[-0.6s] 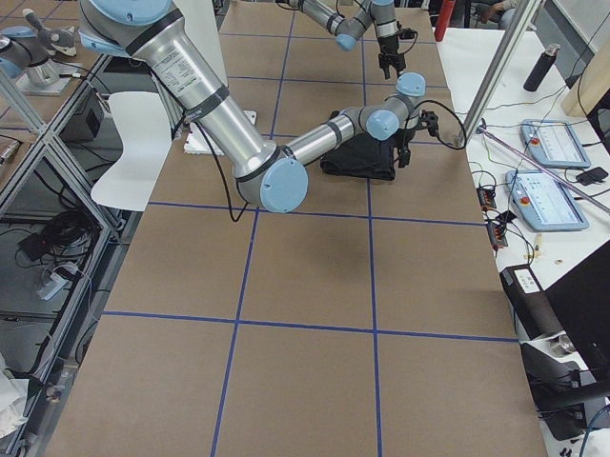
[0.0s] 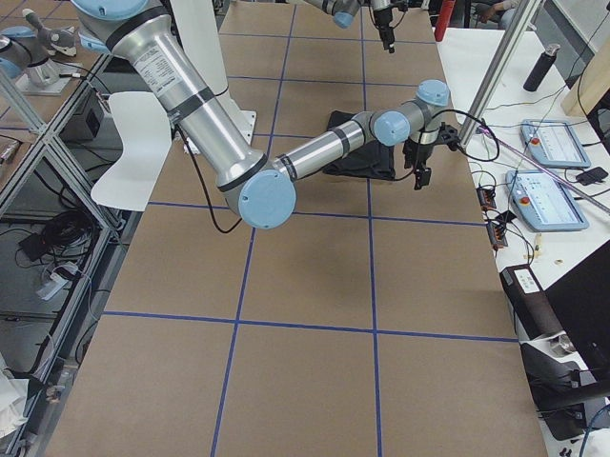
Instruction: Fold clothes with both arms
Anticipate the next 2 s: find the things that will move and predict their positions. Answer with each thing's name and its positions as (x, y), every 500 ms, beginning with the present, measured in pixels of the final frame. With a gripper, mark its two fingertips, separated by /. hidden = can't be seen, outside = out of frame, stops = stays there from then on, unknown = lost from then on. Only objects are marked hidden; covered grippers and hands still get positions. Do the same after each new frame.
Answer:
robot's left gripper: (385, 47)/(389, 50) (380, 22)/(379, 29) (374, 6)/(373, 13) outside/(368, 7) outside/(360, 4)
robot's right gripper: (407, 175)/(418, 195) (403, 214)/(415, 239) (395, 241)/(404, 269) (370, 276)/(374, 306) (349, 292)/(350, 324)

